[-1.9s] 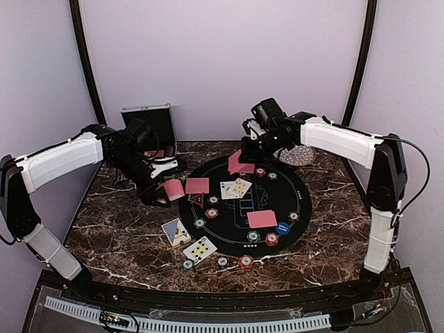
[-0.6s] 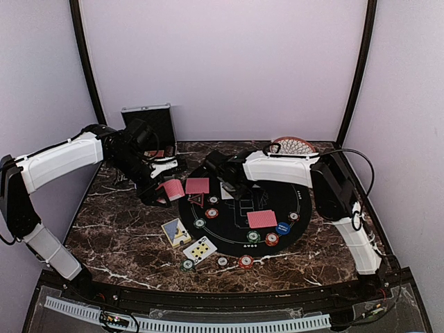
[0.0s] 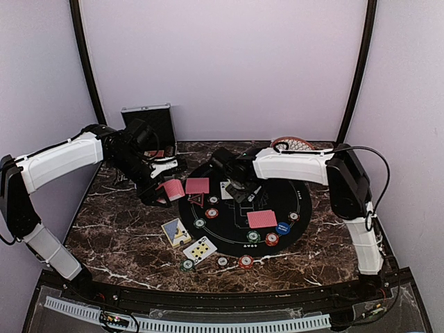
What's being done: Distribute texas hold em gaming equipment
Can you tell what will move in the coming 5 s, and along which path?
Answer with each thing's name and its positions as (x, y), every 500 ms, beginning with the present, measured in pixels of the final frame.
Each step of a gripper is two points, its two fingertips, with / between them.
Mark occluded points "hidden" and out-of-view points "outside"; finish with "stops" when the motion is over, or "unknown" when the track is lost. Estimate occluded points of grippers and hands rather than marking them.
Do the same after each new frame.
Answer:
red-backed playing card: (171, 189) (171, 189) (171, 189) (171, 189) (171, 188) (171, 188) (173, 189) (177, 187) (198, 182) (228, 178) (253, 182)
robot's right gripper: (244, 192)/(250, 186) (218, 165)/(239, 170) (188, 179)/(203, 192) (179, 187)/(192, 200) (165, 186)/(177, 201) (167, 190)/(178, 204) (177, 188)/(183, 196) (184, 188)/(185, 189) (193, 181)/(193, 181) (240, 176)/(240, 176) (261, 181)/(261, 181)

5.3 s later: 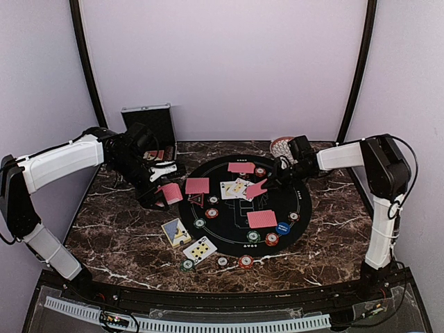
red-backed playing card: (169, 194) (169, 194) (169, 194) (170, 192) (171, 191) (172, 191) (172, 191) (174, 191) (176, 190) (177, 189) (181, 187)
robot's right gripper: (263, 187)/(263, 187) (265, 188)/(272, 192) (253, 169)/(270, 179) (193, 180)/(206, 195) (176, 185)/(187, 200) (170, 187)/(181, 201) (169, 192)/(178, 205) (178, 191)/(185, 201) (183, 190)/(186, 194) (187, 190)/(188, 191) (192, 187)/(192, 187)

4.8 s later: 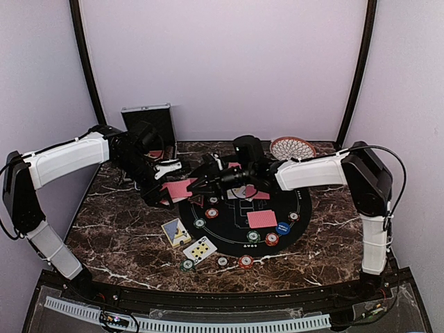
red-backed card deck: (173, 193) (171, 196) (165, 201) (157, 203) (154, 205) (151, 207) (151, 209) (151, 211) stops
red-backed playing card: (178, 189) (202, 180) (242, 180) (260, 192) stops
robot's left gripper: (169, 192)/(172, 207) (168, 194)/(172, 209) (160, 201)/(164, 215) (146, 203)/(152, 216) (142, 204)/(151, 215) (145, 208)/(155, 217) (143, 205)/(158, 218) (134, 172)/(152, 186) (114, 173)/(134, 180) (115, 178)/(136, 184) (107, 178)/(129, 182)
robot's right gripper: (189, 189)/(189, 190) (206, 179)/(206, 179) (259, 175)/(260, 175) (271, 194)/(272, 194) (271, 191)/(282, 196) (273, 178)/(285, 184) (273, 170)/(287, 178) (293, 161)/(316, 169) (340, 169)/(364, 178) (346, 174)/(369, 182) (339, 174)/(363, 178)

